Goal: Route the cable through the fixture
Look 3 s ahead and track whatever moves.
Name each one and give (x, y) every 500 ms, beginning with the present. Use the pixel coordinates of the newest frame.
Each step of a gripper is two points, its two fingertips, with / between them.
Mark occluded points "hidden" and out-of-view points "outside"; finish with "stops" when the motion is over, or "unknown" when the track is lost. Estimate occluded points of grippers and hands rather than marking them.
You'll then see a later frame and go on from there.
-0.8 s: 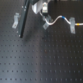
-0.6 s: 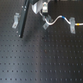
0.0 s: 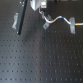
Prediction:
white cable with colored bands: (58, 18) (59, 18) (59, 17) (59, 17) (59, 16) (60, 16) (60, 16)
robot gripper: (43, 19)/(45, 18) (45, 18)/(47, 17) (47, 17)/(48, 16) (45, 17)/(47, 16) (45, 17)/(47, 16) (46, 18)/(48, 17) (46, 18)/(48, 17)

